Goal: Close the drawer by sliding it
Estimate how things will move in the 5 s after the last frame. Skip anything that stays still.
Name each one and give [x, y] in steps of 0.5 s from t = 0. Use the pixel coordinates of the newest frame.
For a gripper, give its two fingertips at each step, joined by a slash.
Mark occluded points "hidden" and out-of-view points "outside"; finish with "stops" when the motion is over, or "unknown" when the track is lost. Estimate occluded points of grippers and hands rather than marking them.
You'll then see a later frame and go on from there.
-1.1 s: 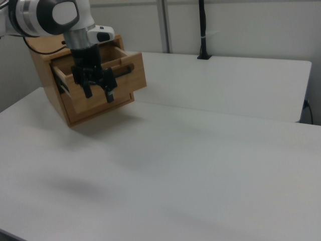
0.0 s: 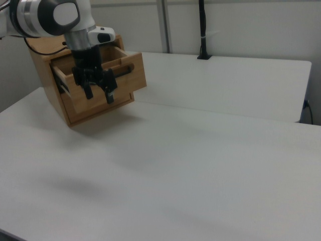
wooden drawer with black handle: [100, 77] [100, 77] [100, 77] [100, 77] [99, 76] [99, 76] [97, 75] [93, 72] [88, 67] [83, 63] [83, 63]
gripper: [111, 103]/[92, 99] [105, 104]/[101, 104] [117, 99]/[117, 99] [121, 87]/[120, 87] [119, 82]/[119, 82] [123, 86]/[123, 86] [112, 86]/[111, 86] [97, 84]/[97, 85] [90, 75]/[90, 75] [82, 73]/[82, 73] [85, 74]/[85, 74]

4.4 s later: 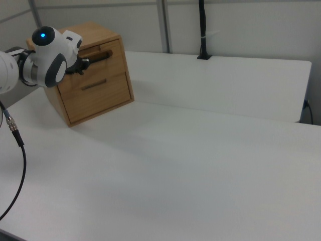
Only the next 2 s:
gripper: [83, 73]/[82, 73] [83, 73]/[83, 73] [100, 88]/[100, 88] [124, 98]/[124, 98] [126, 104]/[126, 104]

